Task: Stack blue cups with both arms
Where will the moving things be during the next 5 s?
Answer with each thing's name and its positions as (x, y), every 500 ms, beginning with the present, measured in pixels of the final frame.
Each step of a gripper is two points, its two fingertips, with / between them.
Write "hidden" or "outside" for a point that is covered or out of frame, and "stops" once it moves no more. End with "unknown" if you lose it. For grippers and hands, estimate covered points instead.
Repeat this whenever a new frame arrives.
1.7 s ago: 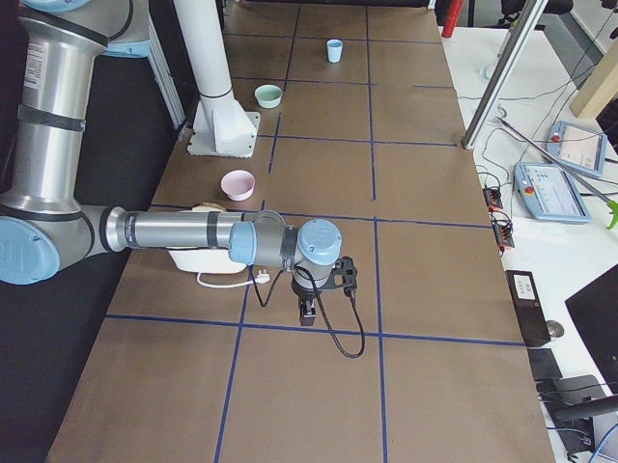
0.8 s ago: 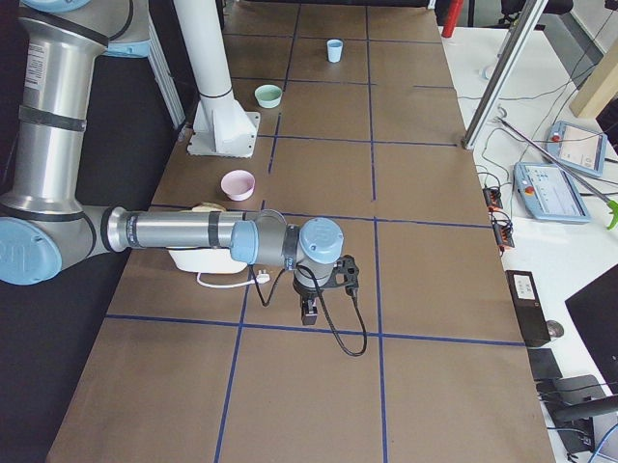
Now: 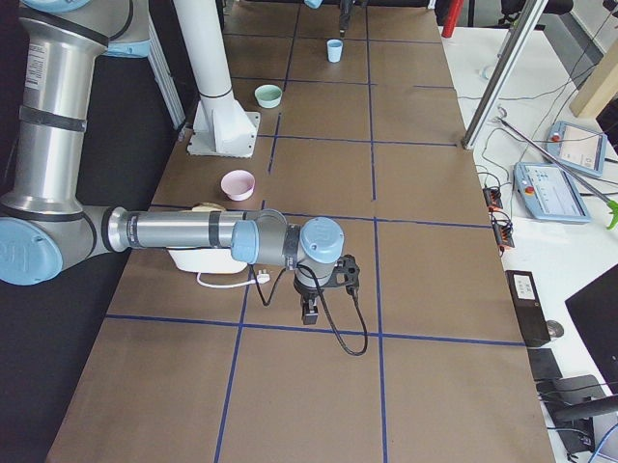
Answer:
light blue cup: (334, 51) (334, 51) (334, 51) (337, 52) (342, 54) (342, 78) (341, 106) (340, 125) (338, 128) stops
left gripper: (310, 324)/(310, 319) (310, 324)/(310, 319) (310, 324)/(310, 319) (310, 324)/(310, 319) (310, 324)/(310, 319) (310, 324)/(310, 319) (310, 324)/(310, 319) (310, 324)/(310, 319) (310, 324)/(310, 319) (311, 323)/(311, 318) (321, 317)/(320, 312)
right gripper: (342, 37)/(342, 34) (339, 41)/(339, 37) (336, 44)/(336, 41) (338, 47)/(338, 44) (343, 49)/(343, 46) (343, 73)/(343, 70) (342, 101)/(342, 97) (341, 119)/(341, 115) (341, 117)/(341, 113) (341, 110)/(342, 106) (344, 59)/(345, 57)

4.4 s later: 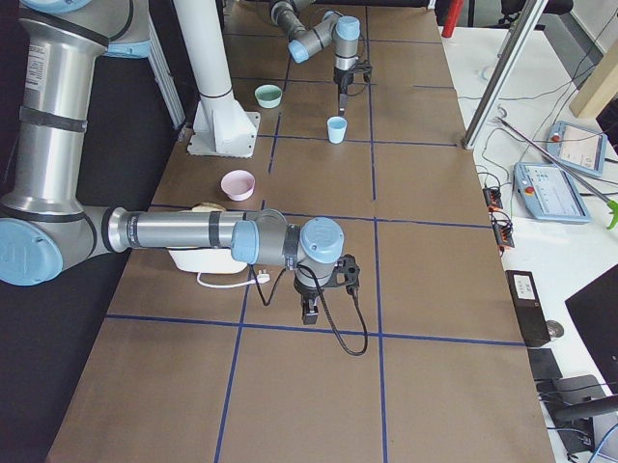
light blue cup: hidden hidden (314, 258) (314, 258) (314, 258) (314, 258) (314, 258) (314, 258) (316, 253) (325, 234) (331, 198)
left gripper: (310, 324)/(310, 319) (319, 318)/(319, 313) (329, 311)/(328, 306) (335, 295)/(334, 290) (339, 281)/(339, 276) (333, 275)/(332, 270) (326, 274)/(325, 269) (320, 277)/(319, 272) (317, 274)/(316, 268) (325, 250)/(325, 245) (330, 210)/(331, 206)
right gripper: (341, 116)/(342, 112) (343, 66)/(344, 63) (346, 18)/(347, 16) outside outside outside outside outside outside outside outside

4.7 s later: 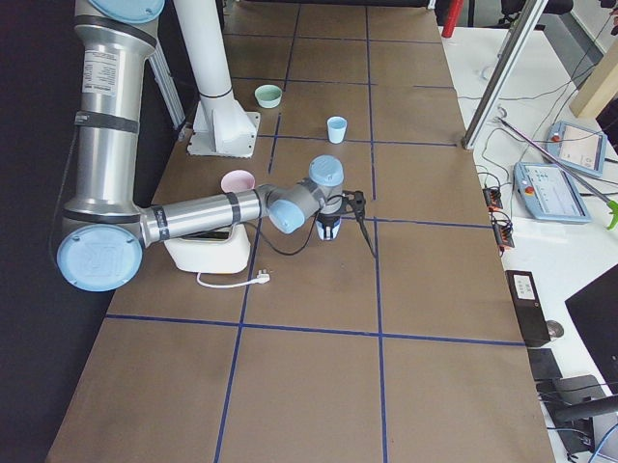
light blue cup: (328, 226) (334, 178) (339, 130) (340, 112) (337, 124) stops
left gripper: (328, 239)/(328, 234) (331, 189)/(333, 185) (334, 138)/(337, 135) (334, 115)/(337, 113) (330, 120)/(335, 118) (343, 143)/(347, 141) (359, 170)/(362, 168) (355, 248)/(353, 246) (339, 303)/(336, 301) (319, 329)/(315, 325) (319, 329)/(315, 325)

